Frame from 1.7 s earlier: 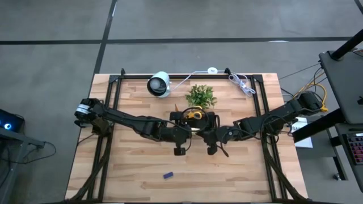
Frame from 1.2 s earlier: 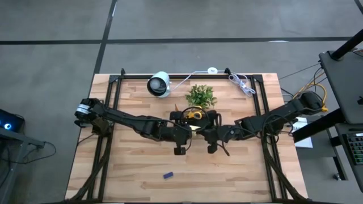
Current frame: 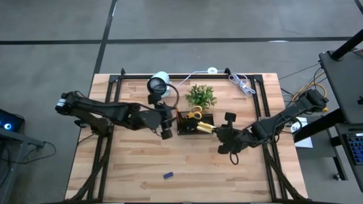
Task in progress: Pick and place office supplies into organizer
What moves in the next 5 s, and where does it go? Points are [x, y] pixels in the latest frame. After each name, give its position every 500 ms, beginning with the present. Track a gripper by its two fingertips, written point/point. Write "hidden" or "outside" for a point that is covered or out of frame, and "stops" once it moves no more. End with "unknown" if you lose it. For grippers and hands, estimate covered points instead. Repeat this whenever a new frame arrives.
robot's left gripper: [176, 107]/[178, 114] [164, 99]/[167, 106] [158, 98]/[161, 105] stops
robot's right gripper: [212, 129]/[212, 129] [212, 128]/[212, 128] [210, 128]/[210, 128] [208, 126]/[208, 126] [208, 125]/[208, 125] [206, 127]/[207, 125] [206, 125]/[208, 122] [215, 119]/[216, 117] [213, 131]/[214, 127] [211, 135]/[212, 129] [210, 131]/[211, 127]

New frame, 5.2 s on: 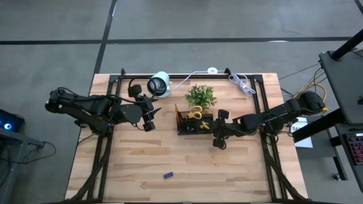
robot's left gripper: [157, 99]/[159, 105] [157, 99]/[159, 106] [157, 99]/[159, 106] [157, 99]/[159, 106] [157, 100]/[159, 106] [157, 100]/[159, 106] [157, 100]/[159, 106] [157, 100]/[159, 106] [161, 103]/[163, 109] [175, 133]/[175, 141] [175, 150]/[176, 158]
robot's right gripper: [209, 130]/[210, 126] [210, 131]/[210, 128] [207, 132]/[207, 129] [205, 141]/[204, 139] [203, 138]/[203, 138] [202, 129]/[202, 129] [201, 129]/[201, 129] [211, 117]/[211, 117] [227, 115]/[227, 115] stops

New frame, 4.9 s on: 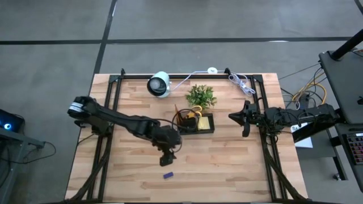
robot's left gripper: [176, 148]/[176, 157] [172, 158]/[174, 167] [170, 171]/[173, 180] [169, 171]/[172, 181] [171, 173]/[174, 182] [168, 172]/[171, 181] [168, 173]/[171, 180] [169, 176]/[170, 179] [170, 176]/[170, 178] [171, 177]/[172, 178] [176, 168]/[177, 170]

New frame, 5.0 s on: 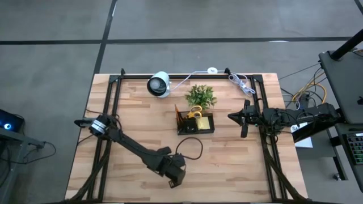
robot's left gripper: [176, 168]/[177, 170] [182, 154]/[183, 156] [186, 134]/[186, 136] [185, 123]/[186, 124] [185, 121]/[186, 123] [185, 121]/[186, 123] [184, 120]/[187, 125] [191, 114]/[195, 119] [196, 102]/[198, 108] [159, 99]/[159, 99] [137, 106]/[137, 106]

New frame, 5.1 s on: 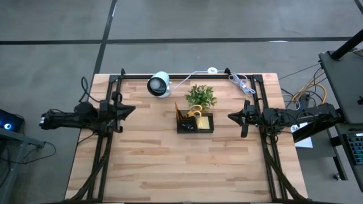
robot's left gripper: [136, 108]/[136, 108] [140, 114]/[140, 114] [140, 113]/[140, 113] [141, 114]/[141, 114] [143, 118]/[143, 118] stops

